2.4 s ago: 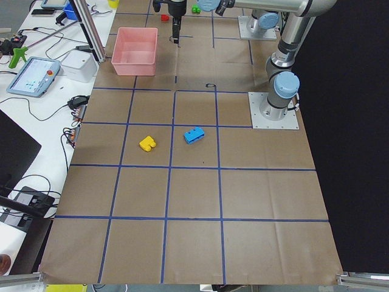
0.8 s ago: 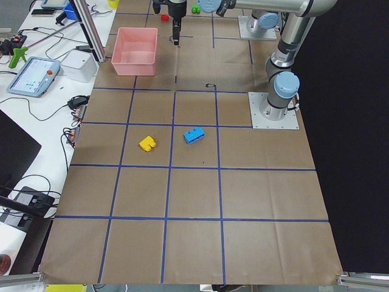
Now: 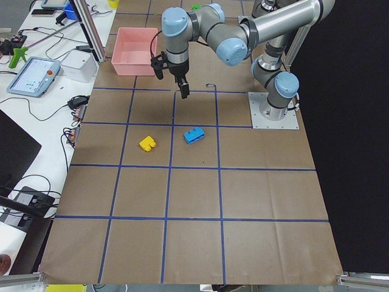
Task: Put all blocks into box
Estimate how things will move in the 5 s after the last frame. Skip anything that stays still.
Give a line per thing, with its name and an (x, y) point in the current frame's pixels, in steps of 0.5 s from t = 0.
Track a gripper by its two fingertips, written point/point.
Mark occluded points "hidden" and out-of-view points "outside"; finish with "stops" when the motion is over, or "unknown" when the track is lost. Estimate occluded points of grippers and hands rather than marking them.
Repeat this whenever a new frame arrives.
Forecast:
blue block: (194, 135) (194, 135) (194, 135) (194, 135) (194, 135) (194, 135) (194, 135) (194, 135) (194, 135) (193, 134) (187, 130)
robot's left gripper: (184, 96)/(178, 81) (196, 114)/(186, 98) (198, 125)/(189, 111) (200, 135)/(191, 122) (199, 138)/(191, 125) (199, 139)/(189, 127) (197, 142)/(187, 130) (196, 143)/(187, 131) (195, 142)/(188, 133) (193, 140)/(187, 132) (188, 138)/(182, 129)
robot's right gripper: outside outside outside outside (192, 4)/outside (193, 9)/(193, 1) (195, 11)/(195, 4) (197, 12)/(196, 5) (197, 13)/(197, 8) (198, 12)/(197, 8) outside

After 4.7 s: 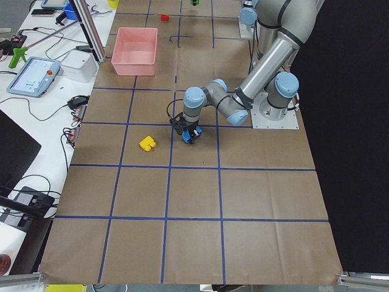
blue block: (192, 134) (184, 128) (171, 108) (155, 82) (143, 61) (143, 55) (142, 48) (140, 50) (136, 56) (133, 63) (132, 63)
green block: (194, 1) hidden hidden hidden hidden hidden (142, 57) stops
robot's left gripper: (192, 140)/(186, 132) (185, 135)/(178, 126) (171, 120)/(165, 110) (147, 86)/(143, 76) (137, 60)/(136, 51) (137, 51)/(138, 42) (138, 50)/(139, 43) (139, 53)/(139, 45) (134, 55)/(135, 46) (128, 50)/(129, 38) (123, 70)/(123, 56)
robot's right gripper: (196, 7)/(195, 3) outside outside (153, 11)/(150, 8) (143, 31)/(140, 28) (141, 32)/(137, 29) (141, 27)/(138, 23) (146, 10)/(144, 5) (153, 7)/(152, 0) (156, 9)/(156, 1) (161, 15)/(161, 7)

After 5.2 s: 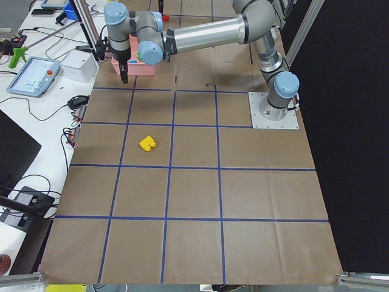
yellow block: (147, 144) (147, 144) (147, 144) (147, 144) (147, 144) (147, 144) (147, 144) (146, 144) (145, 143) (141, 139) (139, 109)
red block: (165, 18) (165, 18) (165, 18) (163, 15) (160, 12) (157, 9) (146, 25) (141, 44) (146, 61) hidden hidden
robot's left gripper: (127, 85)/(126, 71) (137, 120)/(131, 105) (150, 132)/(139, 120) (155, 146)/(145, 135) (155, 149)/(143, 138) (153, 147)/(142, 136) (154, 148)/(142, 137) (153, 148)/(145, 139) (152, 147)/(145, 140) (147, 141)/(140, 134) (130, 105)/(125, 96)
robot's right gripper: (163, 17)/(163, 9) (165, 22)/(166, 14) (165, 22)/(165, 15) (167, 21)/(167, 18) (165, 8)/(165, 6) (158, 11)/(159, 9) (144, 33)/(144, 33) (139, 40)/(138, 40) (139, 36)/(137, 34) (146, 25)/(142, 18) (163, 5)/outside

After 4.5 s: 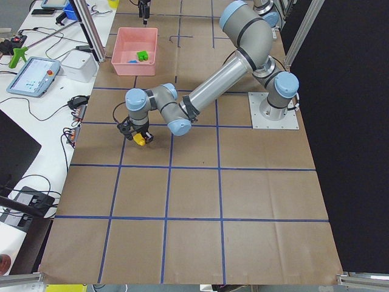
yellow block: (140, 139) (139, 107) (138, 75) (137, 43) (139, 51) (142, 59) stops
robot's left gripper: (146, 140)/(139, 133) (129, 101)/(125, 92) (133, 59)/(132, 51) (138, 48)/(139, 41) (135, 57)/(136, 50) (132, 54)/(134, 43) (134, 42)/(138, 31) (148, 39)/(153, 27) (168, 45)/(173, 33) (173, 43)/(178, 30) (174, 43)/(179, 31)
robot's right gripper: (147, 24)/(143, 17) (164, 3)/outside outside (187, 3)/outside outside outside outside outside stops

